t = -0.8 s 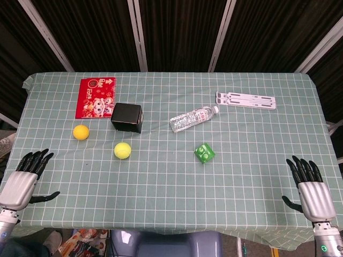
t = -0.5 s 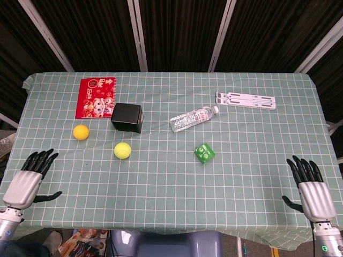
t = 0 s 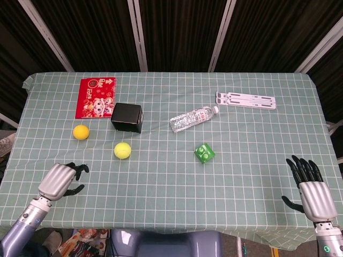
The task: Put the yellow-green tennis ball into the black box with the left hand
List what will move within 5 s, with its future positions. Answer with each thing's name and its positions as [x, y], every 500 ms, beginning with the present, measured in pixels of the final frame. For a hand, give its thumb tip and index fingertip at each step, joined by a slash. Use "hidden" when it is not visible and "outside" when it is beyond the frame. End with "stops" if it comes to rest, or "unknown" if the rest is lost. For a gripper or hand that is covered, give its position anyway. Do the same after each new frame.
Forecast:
yellow-green tennis ball: [122, 150] [122, 150] [122, 150] [123, 149] [124, 145] [126, 139] [126, 134] [124, 129] [124, 127] [125, 125] [125, 123]
left robot hand: [84, 185]/[88, 172] [115, 185]/[120, 174] [122, 180]/[126, 172] [126, 174]/[130, 168] [127, 168]/[132, 160] [129, 161]/[134, 152] [127, 154]/[133, 143] [124, 150]/[131, 136] [123, 151]/[130, 135] [125, 151]/[130, 134] [128, 155]/[131, 136]
right robot hand: [282, 197]/[286, 159] [281, 198]/[285, 160] [283, 197]/[287, 159] [284, 197]/[289, 159] [284, 197]/[289, 159] [285, 197]/[290, 160] [287, 198]/[293, 160] [288, 198]/[294, 160] stops

